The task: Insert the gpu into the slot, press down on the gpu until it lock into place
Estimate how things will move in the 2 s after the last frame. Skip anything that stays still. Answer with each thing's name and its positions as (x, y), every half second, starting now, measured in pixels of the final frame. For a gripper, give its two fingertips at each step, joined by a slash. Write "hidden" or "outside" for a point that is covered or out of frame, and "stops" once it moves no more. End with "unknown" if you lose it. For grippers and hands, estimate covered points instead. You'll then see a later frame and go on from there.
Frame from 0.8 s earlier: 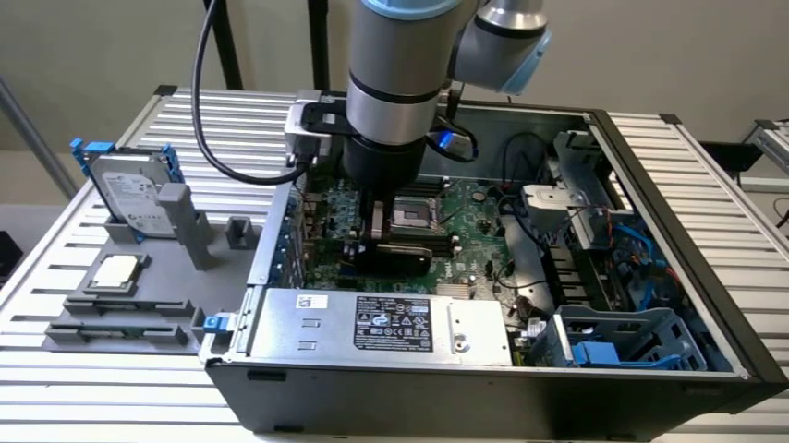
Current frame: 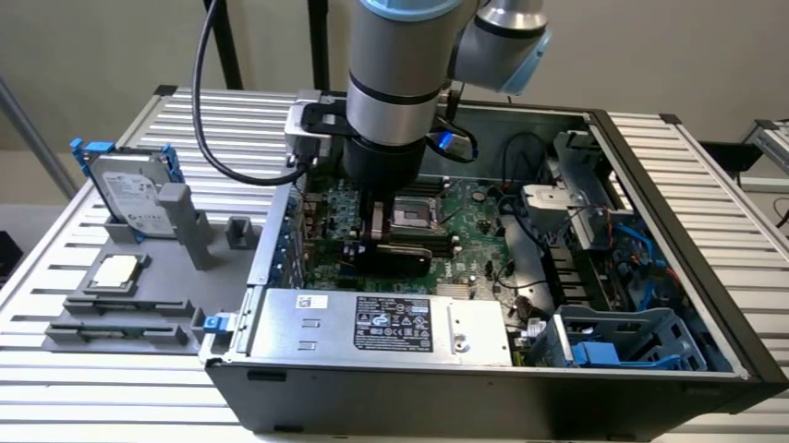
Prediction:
gripper: (370, 238)/(370, 239) (370, 232)/(370, 232) (371, 219)/(371, 220) (371, 207)/(371, 207) (371, 205)/(371, 205)

